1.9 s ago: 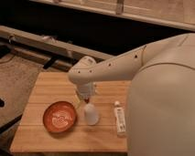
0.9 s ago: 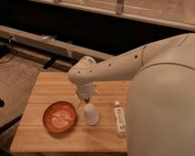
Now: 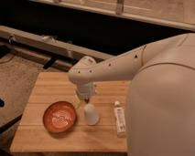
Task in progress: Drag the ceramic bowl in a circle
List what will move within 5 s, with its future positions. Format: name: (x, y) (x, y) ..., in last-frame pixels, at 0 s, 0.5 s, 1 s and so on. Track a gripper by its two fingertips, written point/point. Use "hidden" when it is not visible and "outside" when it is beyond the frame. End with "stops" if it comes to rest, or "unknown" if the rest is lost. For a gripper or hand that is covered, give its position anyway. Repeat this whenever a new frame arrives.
red-brown ceramic bowl: (60, 117) (60, 117) (60, 117) (60, 117) (60, 117) (60, 117) (60, 117) (58, 117) (57, 111) (49, 107) (42, 118)
robot's right gripper: (78, 109)/(96, 97) (78, 109)/(96, 97) (75, 108)/(92, 95) (65, 109)/(80, 95) (63, 115)/(77, 100) (63, 118)/(76, 104) (67, 115)/(74, 108) (71, 108)/(72, 108) (69, 102)/(70, 101) (60, 98)/(61, 97) (51, 107)/(52, 106)

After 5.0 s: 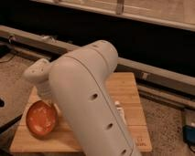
red-brown ceramic bowl: (42, 118) (44, 127) (58, 121) (66, 113) (57, 110) (45, 114) (39, 124) (51, 120) (61, 115) (57, 110) (53, 110)
robot's right gripper: (51, 107)/(52, 106) (52, 115)/(53, 114) (68, 110)/(69, 109) (78, 102)/(79, 102) (68, 100)/(69, 99) (55, 104)/(56, 103) (50, 112)/(51, 111) (64, 114)/(65, 113) (75, 104)/(76, 104) (70, 99)/(71, 99) (64, 101)/(65, 100)

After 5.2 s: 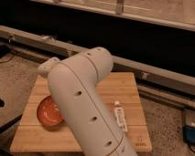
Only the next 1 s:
red-brown ceramic bowl: (51, 111) (54, 114) (57, 114)
robot's right gripper: (63, 104)/(66, 101) (59, 109)/(70, 99) (57, 109)/(71, 97)

